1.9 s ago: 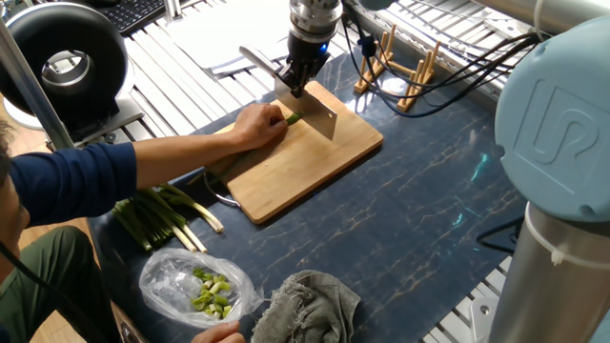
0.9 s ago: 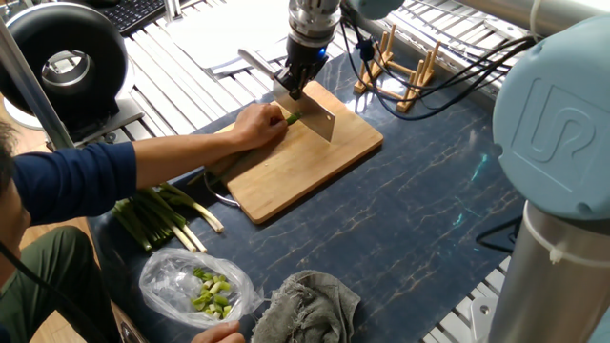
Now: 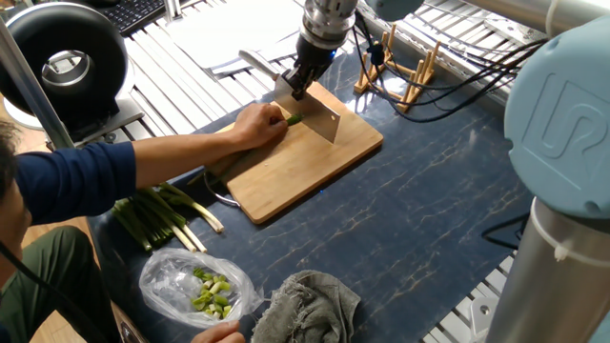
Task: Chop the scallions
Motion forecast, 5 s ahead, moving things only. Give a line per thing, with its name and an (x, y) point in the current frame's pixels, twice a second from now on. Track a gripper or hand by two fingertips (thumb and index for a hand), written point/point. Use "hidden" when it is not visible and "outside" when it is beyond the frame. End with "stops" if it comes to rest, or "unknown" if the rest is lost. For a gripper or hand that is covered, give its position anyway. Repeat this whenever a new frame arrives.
steel cleaver: (298, 106) (297, 106) (311, 101) (311, 93) (302, 91) (293, 88) (290, 90) (290, 94) (289, 97) stops
hand on the left: (287, 124)/(285, 119) (287, 124)/(285, 119) (288, 123)/(285, 119) (287, 124)/(283, 119) (282, 127)/(279, 122) (277, 130)/(274, 125) stops
gripper: (305, 101)/(305, 100) (303, 101)/(303, 101) (311, 91)/(312, 90) (307, 80)/(307, 80) (294, 77)/(294, 77) (285, 77)/(285, 77) (285, 81)/(285, 81) (285, 86)/(286, 86) (284, 90)/(284, 90) stops

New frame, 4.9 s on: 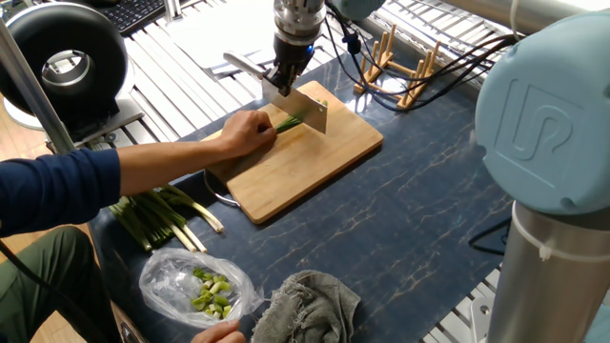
steel cleaver: (288, 99) (288, 99) (288, 99) (294, 99) (300, 89) (295, 81) (286, 86) (280, 90) (283, 90) stops
hand on the left: (275, 131)/(273, 126) (275, 131)/(273, 126) (275, 131)/(273, 126) (275, 131)/(273, 126) (275, 131)/(273, 126) (276, 131)/(273, 126) (277, 131)/(274, 125) (279, 126)/(275, 119) (264, 118)/(265, 98) (263, 119)/(265, 99) (273, 126)/(272, 115)
gripper: (284, 94)/(285, 93) (287, 95)/(288, 95) (293, 98)/(294, 98) (296, 97)/(296, 97) (305, 83)/(305, 82) (295, 73)/(295, 72) (281, 78)/(281, 77) (275, 80)/(275, 80) (279, 81)/(279, 81) (281, 84)/(281, 84) (280, 86)/(281, 86)

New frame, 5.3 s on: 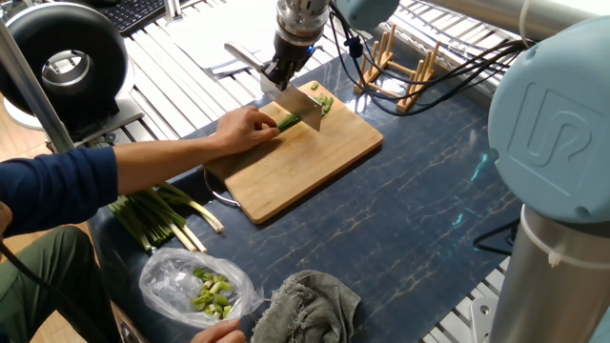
steel cleaver: (284, 95) (284, 96) (285, 97) (285, 97) (286, 98) (286, 98) (286, 99) (287, 99) (288, 98) (292, 89) (296, 81)
gripper: (280, 87)/(281, 87) (282, 89)/(282, 89) (284, 90)/(284, 90) (286, 92)/(286, 92) (286, 93)/(287, 92) (288, 93)/(288, 93) (286, 93)/(286, 92) (286, 90)/(287, 90) (287, 91)/(287, 90) (292, 75)/(292, 75) (291, 72)/(291, 72)

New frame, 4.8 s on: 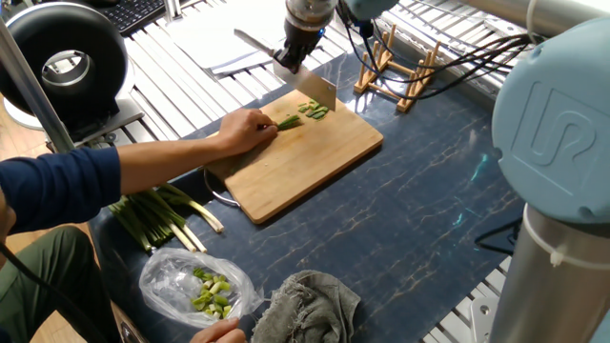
steel cleaver: (296, 78) (295, 85) (295, 102) (299, 109) (300, 111) (298, 112) (297, 112) (297, 109) (295, 102) (293, 95) (292, 95)
gripper: (293, 70)/(293, 70) (291, 77)/(291, 77) (291, 94)/(292, 94) (296, 101)/(296, 100) (297, 103)/(298, 102) (295, 104)/(296, 103) (293, 104)/(293, 103) (292, 101)/(292, 101) (291, 95)/(291, 95) (289, 87)/(290, 86) (287, 86)/(287, 86)

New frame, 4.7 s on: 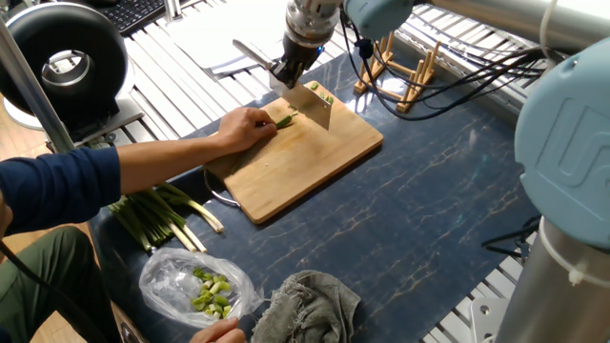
steel cleaver: (293, 92) (292, 96) (290, 100) (291, 103) (292, 104) (292, 105) (290, 105) (289, 105) (287, 103) stops
gripper: (289, 85)/(289, 85) (286, 87)/(286, 87) (286, 92)/(286, 92) (288, 95)/(288, 95) (290, 96)/(290, 96) (290, 97)/(290, 96) (288, 97)/(288, 97) (285, 97)/(285, 96) (282, 94)/(283, 94) (279, 93)/(279, 92) (278, 91)/(279, 91)

